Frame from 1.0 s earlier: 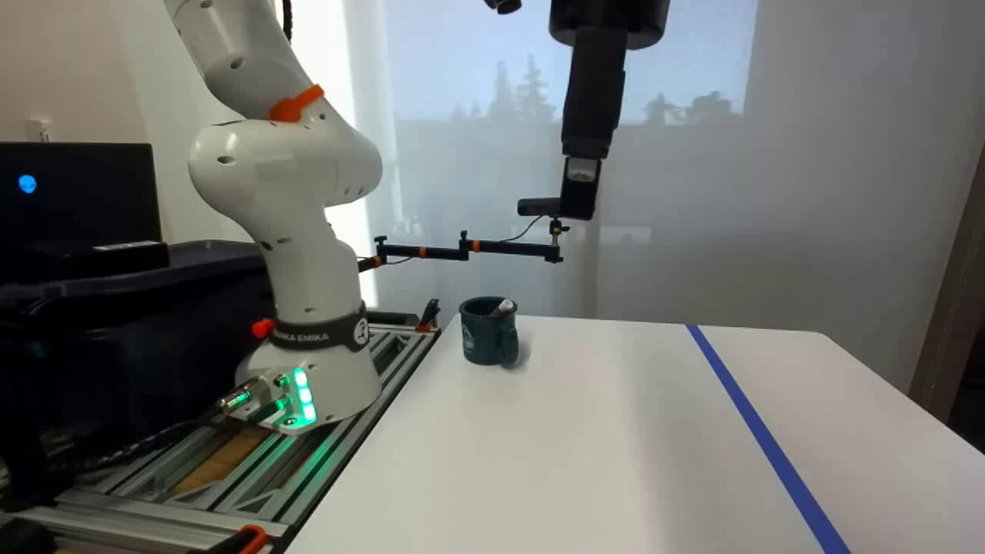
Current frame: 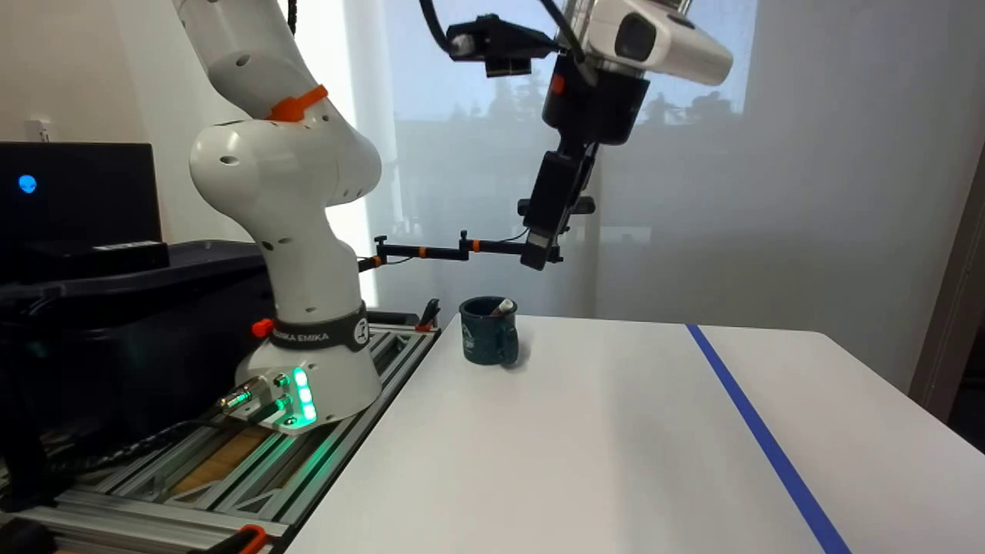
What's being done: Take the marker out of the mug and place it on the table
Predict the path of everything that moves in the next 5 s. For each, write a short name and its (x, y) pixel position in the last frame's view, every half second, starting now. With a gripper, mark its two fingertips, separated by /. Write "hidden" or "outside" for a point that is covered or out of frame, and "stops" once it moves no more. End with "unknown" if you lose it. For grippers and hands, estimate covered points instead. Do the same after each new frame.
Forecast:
gripper: (531, 266)/(551, 234) (514, 275)/(547, 244) (499, 279)/(538, 251) (488, 293)/(526, 268) (489, 303)/(527, 279) (487, 311)/(522, 287) (486, 311)/(518, 288) (491, 309)/(511, 294) (493, 308)/(508, 296) stops

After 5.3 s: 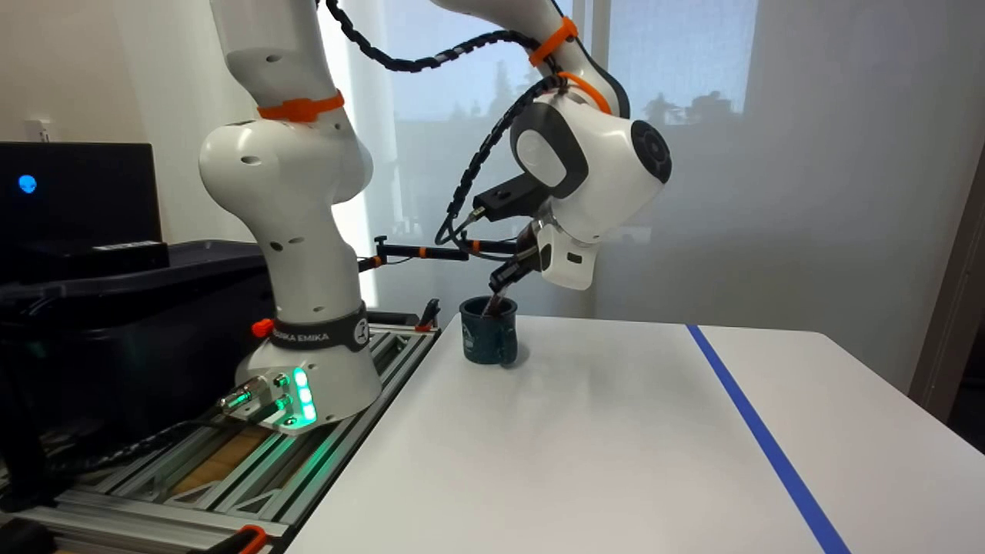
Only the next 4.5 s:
white marker with red cap: (491, 306) (517, 269) (576, 282) hidden hidden (610, 382) (620, 383) (631, 378) stops
gripper: (492, 289)/(499, 283) (516, 252)/(525, 247) (570, 270)/(581, 264) (588, 317)/(600, 311) (597, 375)/(609, 369) (610, 396)/(624, 387) (581, 377)/(611, 345) (547, 358)/(565, 320) (584, 320)/(577, 289) (608, 299)/(588, 272)

